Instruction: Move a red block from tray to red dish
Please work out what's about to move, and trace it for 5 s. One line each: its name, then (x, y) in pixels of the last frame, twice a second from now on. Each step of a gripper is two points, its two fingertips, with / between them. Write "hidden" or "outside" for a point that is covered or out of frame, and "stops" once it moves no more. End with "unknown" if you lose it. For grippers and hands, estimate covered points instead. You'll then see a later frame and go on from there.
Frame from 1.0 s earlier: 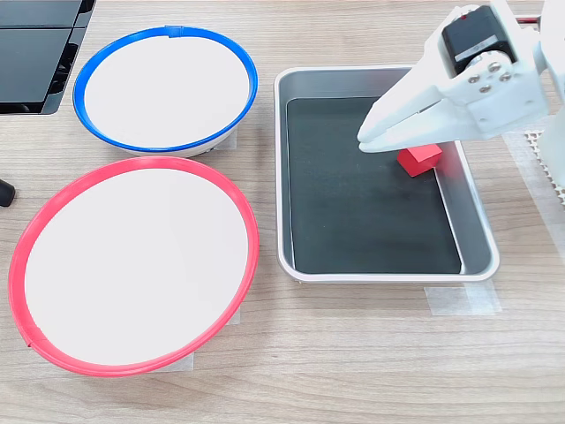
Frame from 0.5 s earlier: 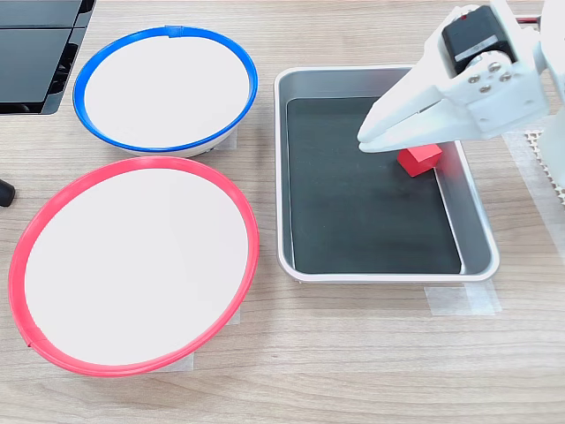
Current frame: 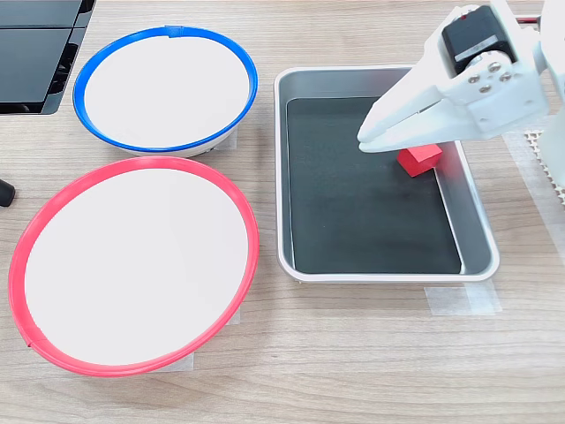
red cube block: (419, 155) (419, 155) (419, 155) (419, 155) (418, 154) (372, 161) (186, 233) (135, 301) (143, 294) stops
white robot gripper: (358, 138)/(360, 148) (364, 159)/(365, 168) (397, 104)/(407, 136) (407, 109)/(434, 152) (404, 134)/(435, 174) (364, 150)/(379, 177) (165, 225)/(179, 237) (142, 223)/(176, 211) (259, 108)/(262, 120) (352, 143)/(353, 155) (360, 148)/(362, 158)

